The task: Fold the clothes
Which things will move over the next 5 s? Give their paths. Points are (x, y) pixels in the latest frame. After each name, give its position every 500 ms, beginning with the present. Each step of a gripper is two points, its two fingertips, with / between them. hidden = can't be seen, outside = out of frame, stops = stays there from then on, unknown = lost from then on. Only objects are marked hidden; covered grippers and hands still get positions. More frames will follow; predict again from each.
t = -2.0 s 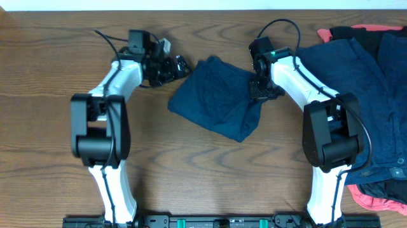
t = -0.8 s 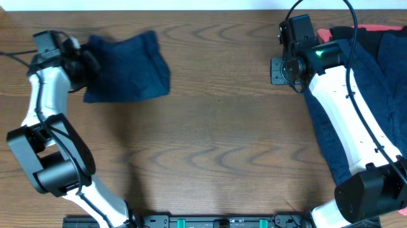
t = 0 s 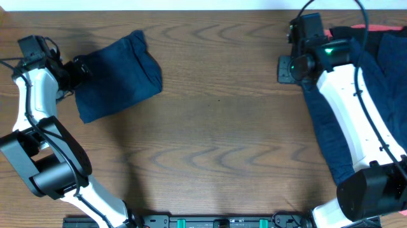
robot's left gripper: (65, 91)/(89, 75) (103, 65)/(132, 56) (117, 87)/(147, 80) (98, 84)/(134, 77) (93, 112)/(131, 107) stops
robot's right gripper: (284, 73)/(295, 74) (300, 62)/(321, 66) (298, 66)/(331, 69) (315, 59)/(355, 61) (319, 107)/(361, 109) (318, 118)/(360, 120) (319, 122)/(361, 124) (318, 121)/(361, 121) (313, 126)/(354, 127) (315, 119)/(354, 122) (310, 126)/(348, 127)

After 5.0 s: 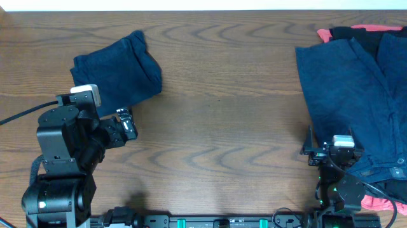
robot's left gripper: (92, 112)/(130, 107) (92, 112)/(130, 107) (92, 112)/(130, 107) (92, 112)/(130, 107) (101, 114)/(139, 114) (111, 116)/(147, 119) (110, 119)/(147, 122) (111, 120)/(148, 124) (117, 127)/(151, 131) stops

